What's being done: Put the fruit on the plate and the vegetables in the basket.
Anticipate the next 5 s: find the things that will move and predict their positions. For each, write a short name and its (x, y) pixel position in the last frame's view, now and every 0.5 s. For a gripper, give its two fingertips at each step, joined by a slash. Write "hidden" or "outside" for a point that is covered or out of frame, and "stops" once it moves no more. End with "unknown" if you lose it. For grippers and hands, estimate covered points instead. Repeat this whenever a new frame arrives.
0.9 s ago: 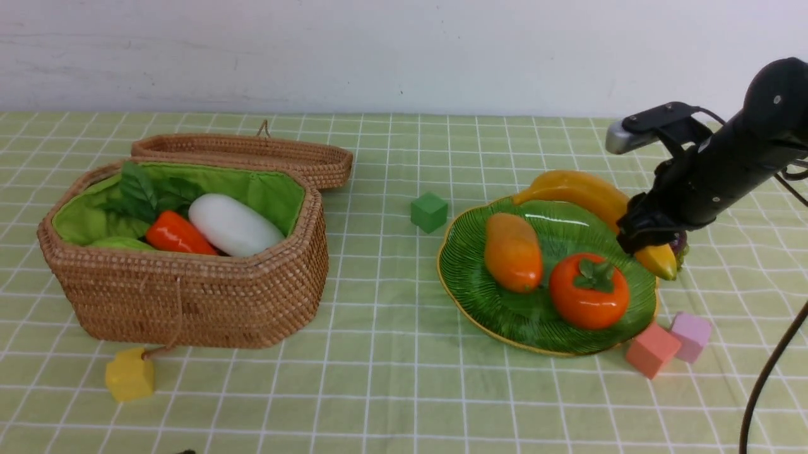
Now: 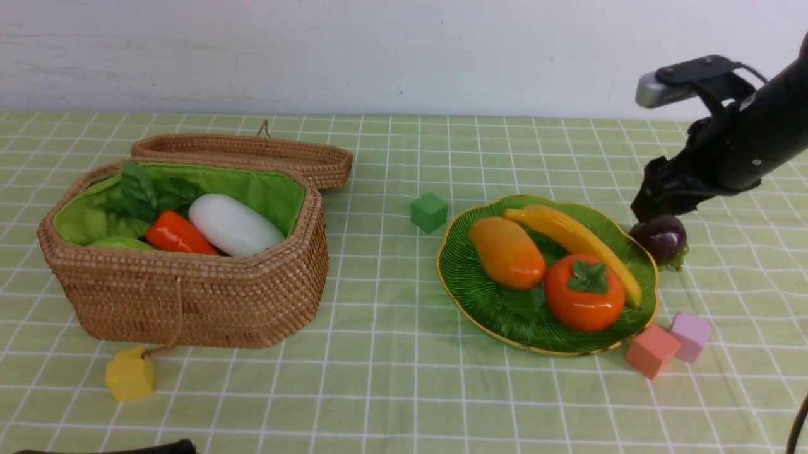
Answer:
dark purple mangosteen: (659, 241) (659, 241) (656, 237) (655, 236) (654, 234) (667, 227) (688, 217) (610, 243) (525, 279) (525, 294) (525, 313)
robot's left gripper: outside outside outside outside outside outside outside (168, 416)/(171, 421) (163, 402)/(166, 406) (166, 408)/(170, 412) (151, 376)/(155, 380)
robot's right gripper: (638, 213)/(681, 199) (669, 214)/(723, 231) (632, 224)/(678, 246) (634, 216)/(676, 236) (632, 221)/(674, 237) (637, 218)/(679, 232) (666, 203)/(714, 211) (586, 237)/(631, 228) (504, 279)/(541, 257) (501, 289)/(544, 263) (574, 214)/(602, 201)

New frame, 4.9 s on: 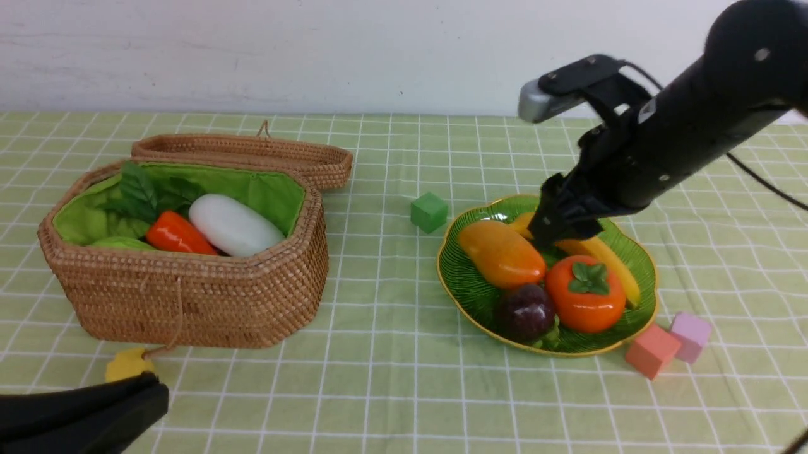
robot's left gripper: (159, 393)/(163, 398) (57, 363)/(58, 363) (78, 440)/(78, 440) outside outside outside outside (86, 439)/(89, 441) outside outside outside
robot's right gripper: (538, 231)/(573, 212) (807, 264)/outside outside outside outside outside stops

